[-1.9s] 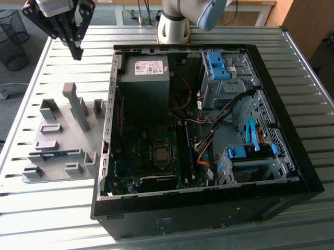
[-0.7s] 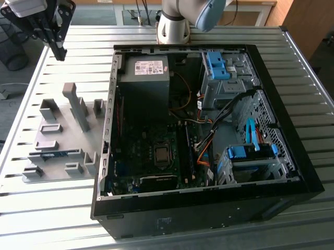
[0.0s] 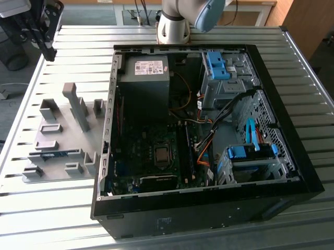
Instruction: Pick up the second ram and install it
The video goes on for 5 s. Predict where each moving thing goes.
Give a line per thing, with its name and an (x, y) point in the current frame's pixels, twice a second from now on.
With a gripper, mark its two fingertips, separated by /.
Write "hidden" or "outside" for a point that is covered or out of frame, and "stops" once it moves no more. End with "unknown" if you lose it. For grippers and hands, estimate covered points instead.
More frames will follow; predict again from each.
black robot gripper: (49, 60)/(52, 60) (46, 62)/(49, 61) (40, 65)/(43, 64) (33, 68)/(35, 67) (29, 71)/(31, 70) (25, 74)/(28, 73) (24, 76)/(26, 74) stops

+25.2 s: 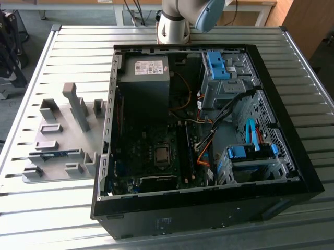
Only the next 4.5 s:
black robot gripper: (20, 87)/(22, 85) (21, 88)/(22, 87) (21, 90)/(22, 88) (22, 90)/(23, 88) (22, 90)/(23, 89) (22, 91)/(23, 90) (22, 92)/(23, 90) (23, 92)/(24, 91) (24, 93)/(25, 91) (25, 95)/(26, 93)

